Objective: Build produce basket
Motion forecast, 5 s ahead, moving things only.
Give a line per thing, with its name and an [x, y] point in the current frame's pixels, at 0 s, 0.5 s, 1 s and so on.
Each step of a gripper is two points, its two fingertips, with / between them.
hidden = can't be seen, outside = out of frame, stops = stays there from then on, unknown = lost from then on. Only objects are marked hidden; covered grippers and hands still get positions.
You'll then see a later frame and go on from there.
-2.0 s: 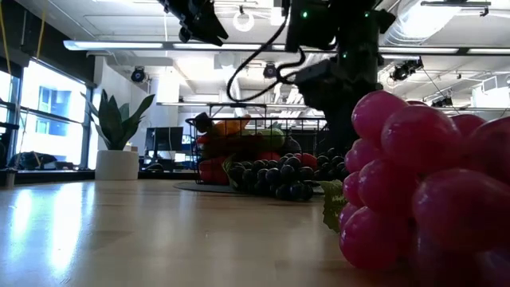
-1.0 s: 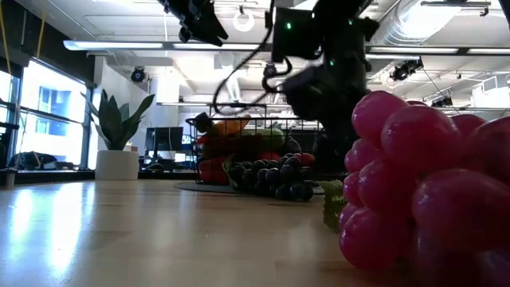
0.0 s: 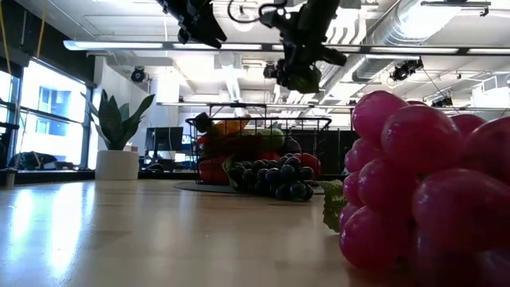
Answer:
dark grape bunch: [294, 77] [306, 106] [304, 121] [302, 135] [301, 141] stops
dark grape bunch: [270, 177] [270, 177] [270, 177] [270, 177] [270, 177] [270, 177] [270, 177] [270, 177] [270, 177] [267, 172] [257, 145]
robot's left gripper: [220, 46]/[225, 41] [220, 46]/[225, 41] [219, 48]/[223, 43] [214, 53]/[216, 46] [211, 67]/[208, 60] [229, 67]/[217, 63] [253, 69]/[237, 71] [274, 111]/[251, 116] [280, 165]/[257, 179] [271, 183]/[256, 194] [265, 145]/[261, 147]
robot's right gripper: [284, 81]/[285, 82] [295, 111]/[297, 112] [290, 113]/[302, 118] [286, 98]/[299, 104] [302, 70]/[317, 73] [309, 53]/[324, 56] stops

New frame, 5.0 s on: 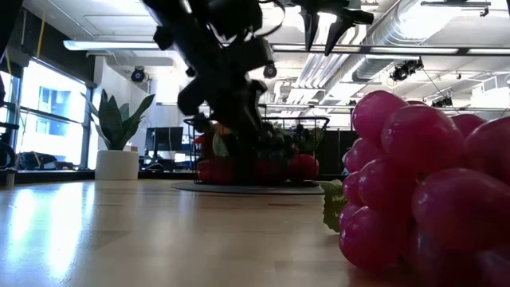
dark grape bunch: [257, 145] [258, 86] [263, 92] [267, 98] [281, 124] stops
robot's left gripper: [265, 145]/[261, 147] [265, 84]/[264, 86] [268, 89]/[265, 93] [273, 99]/[270, 105] [279, 90]/[274, 102] [267, 89]/[265, 102] [249, 71]/[248, 81] [225, 31]/[222, 33] [204, 4]/[197, 2] [199, 9]/[192, 7] [193, 17]/[185, 14]
robot's right gripper: [308, 52]/[323, 56] [311, 52]/[325, 55] [311, 51]/[326, 54] [311, 51]/[325, 54] [310, 50]/[324, 54] [313, 50]/[326, 54] [310, 32]/[325, 41] outside/[346, 8] outside outside outside

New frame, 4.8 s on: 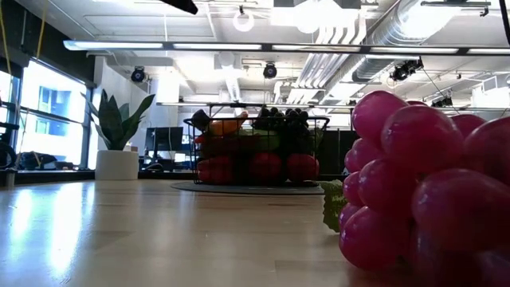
red grape bunch: [430, 191] [430, 191] [428, 195] [393, 191] [331, 131] [285, 93] [282, 79] [285, 92] [286, 110] [287, 120] [288, 127]
robot's left gripper: [197, 12]/[189, 10] [188, 22]/[180, 19] [183, 26]/[174, 24] [182, 27]/[172, 25] [182, 27]/[172, 26] [183, 36]/[175, 36] [183, 42]/[176, 41] [184, 44]/[178, 41] [185, 49]/[182, 45] stops
robot's right gripper: outside [339, 48]/[453, 69] [374, 192]/[502, 195] [370, 187]/[381, 188] [309, 123]/[309, 123] [276, 89]/[276, 89] [280, 71]/[280, 71] [289, 84]/[289, 84] [286, 106]/[286, 106] [287, 115]/[288, 115] [291, 106]/[295, 106]

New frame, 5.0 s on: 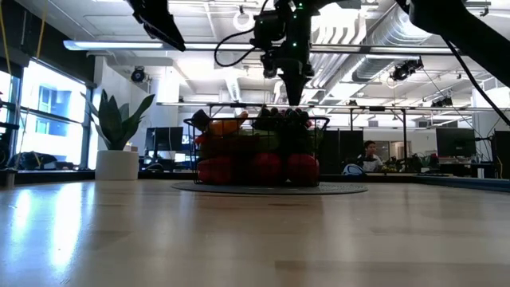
robot's left gripper: [184, 50]/[182, 45] [177, 30]/[174, 18] [160, 8]/outside [126, 2]/outside [122, 33]/[107, 14] [132, 70]/[120, 52] [134, 82]/[123, 67] stops
robot's right gripper: [291, 106]/[295, 106] [283, 91]/[289, 92] [253, 49]/[261, 55] [236, 8]/[248, 21] outside outside outside outside/[397, 2] [388, 55]/[389, 69] [394, 69]/[391, 85] [393, 77]/[392, 94]

